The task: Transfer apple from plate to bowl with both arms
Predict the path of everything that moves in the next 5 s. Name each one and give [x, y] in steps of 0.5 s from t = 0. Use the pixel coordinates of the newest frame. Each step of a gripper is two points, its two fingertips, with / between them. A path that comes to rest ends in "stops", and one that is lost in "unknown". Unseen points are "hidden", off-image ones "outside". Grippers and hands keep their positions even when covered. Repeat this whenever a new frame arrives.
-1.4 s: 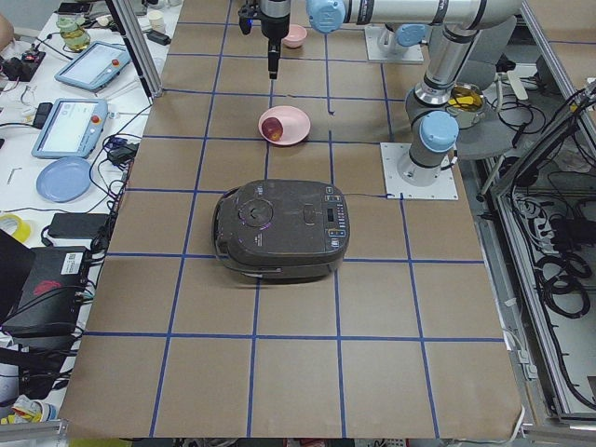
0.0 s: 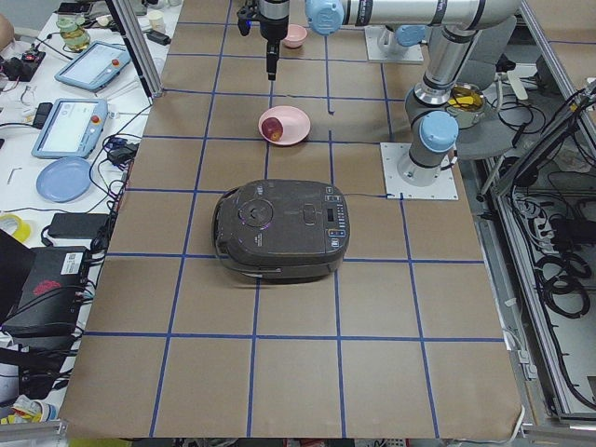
red apple: [272, 129] [272, 129] [272, 129] [272, 129] [272, 129] [272, 129] [272, 129] [271, 128] [269, 117] [271, 100] [279, 83]
small pink bowl: [293, 35] [293, 35] [293, 35] [293, 35] [293, 35] [293, 35] [291, 35] [289, 46] [291, 61] [293, 69] [293, 69]
robot's left gripper: [272, 82]/[274, 63] [272, 81]/[274, 62] [272, 81]/[274, 62] [274, 86]/[275, 67] [272, 114]/[269, 96] [275, 129]/[267, 111] [275, 136]/[267, 118] [277, 140]/[270, 125] [271, 133]/[268, 119] [269, 110]/[270, 97] [279, 91]/[280, 78]
robot's right gripper: outside outside outside outside [277, 4]/outside [289, 31]/[290, 22] [292, 35]/[292, 33] [288, 42]/[288, 41] [294, 63]/[294, 63] [290, 59]/[291, 56] [280, 22]/[282, 9]

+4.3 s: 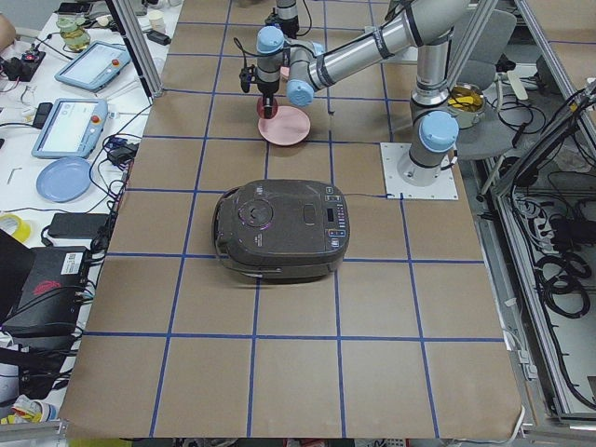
red apple: [267, 107] [276, 90] [284, 74] [290, 65] [293, 65] stops
robot's left gripper: [268, 120]/[267, 107] [274, 99]/[274, 86] [286, 81]/[286, 69] [290, 71]/[288, 59] [293, 72]/[291, 61] [294, 76]/[291, 62] [288, 73]/[285, 56] [284, 89]/[283, 72] [280, 88]/[280, 69] [282, 77]/[282, 58] [281, 78]/[282, 59]
robot's right gripper: [295, 64]/[295, 63] [283, 42]/[284, 34] outside outside stops

